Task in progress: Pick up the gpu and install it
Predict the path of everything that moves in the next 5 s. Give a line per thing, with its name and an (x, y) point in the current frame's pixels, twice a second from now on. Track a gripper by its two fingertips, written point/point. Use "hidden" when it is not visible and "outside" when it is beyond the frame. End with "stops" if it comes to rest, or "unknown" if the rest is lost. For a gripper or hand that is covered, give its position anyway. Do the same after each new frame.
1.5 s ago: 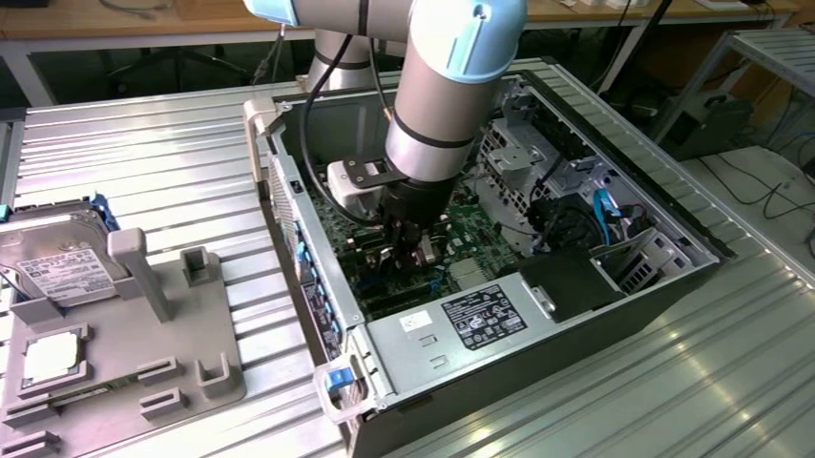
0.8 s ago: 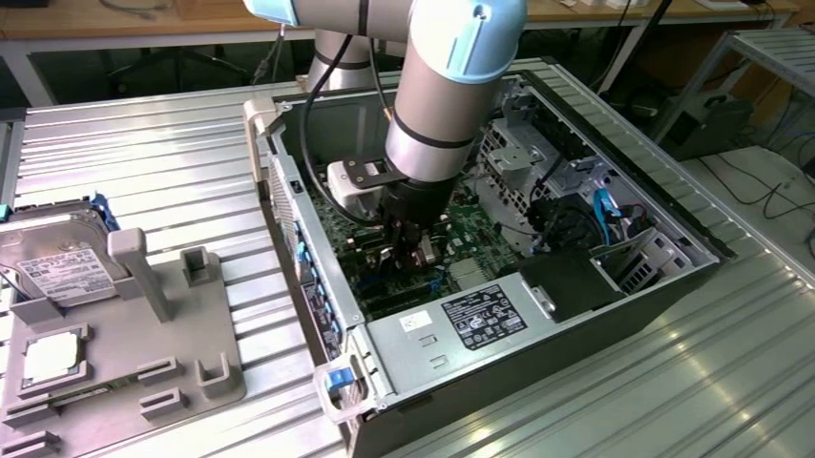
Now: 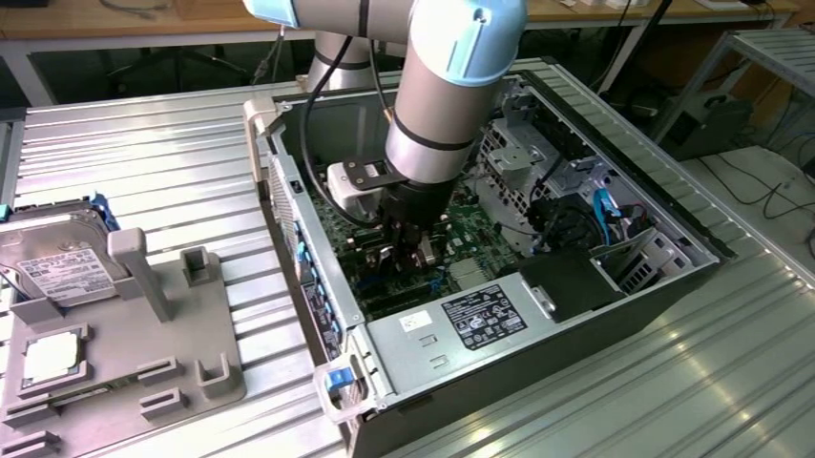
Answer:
gripper: (386, 256)/(394, 272) (386, 256)/(394, 272) (387, 250)/(395, 267) (390, 243)/(398, 260) (391, 236)/(400, 253) (393, 237)/(399, 249) (396, 243)/(396, 243) (396, 243)/(396, 243) (396, 243)/(396, 243) (395, 243)/(396, 243) (387, 245)/(387, 245)

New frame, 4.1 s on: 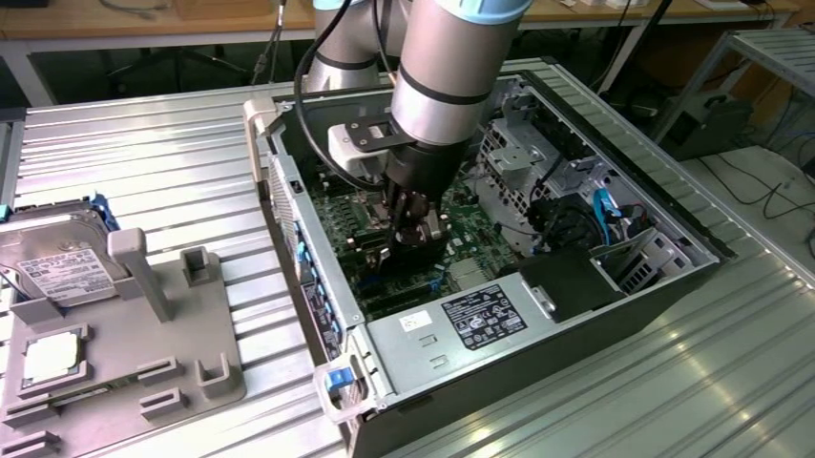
gripper: (396, 243)/(396, 243) (394, 243)/(394, 243) (383, 246)/(383, 246) (371, 248)/(371, 249) (358, 249)/(359, 249) (347, 249)/(347, 249) (342, 246)/(342, 246) (343, 242)/(343, 242) (340, 239)/(340, 240) stops

